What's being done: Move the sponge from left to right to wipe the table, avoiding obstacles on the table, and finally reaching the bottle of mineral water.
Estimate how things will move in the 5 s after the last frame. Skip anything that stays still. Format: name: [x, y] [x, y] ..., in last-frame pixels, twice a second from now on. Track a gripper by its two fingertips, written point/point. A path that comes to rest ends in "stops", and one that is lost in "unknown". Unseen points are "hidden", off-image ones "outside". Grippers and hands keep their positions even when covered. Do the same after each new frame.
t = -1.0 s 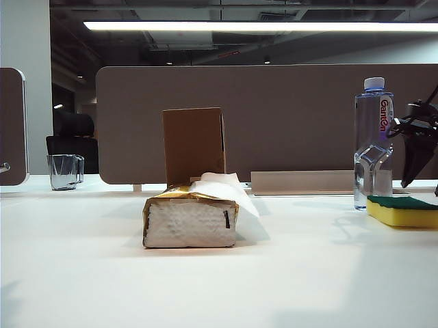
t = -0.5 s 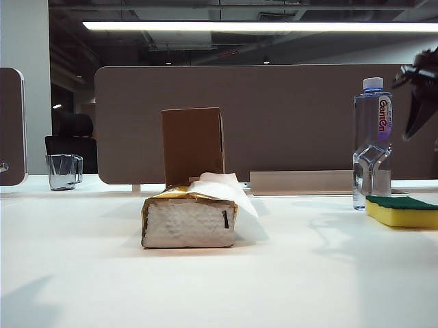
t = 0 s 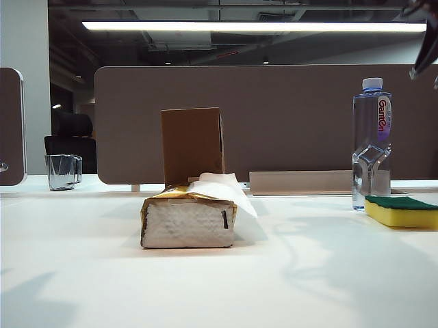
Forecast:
robot's right gripper: [413, 75]/[437, 84] outside outside outside outside outside outside outside outside outside outside

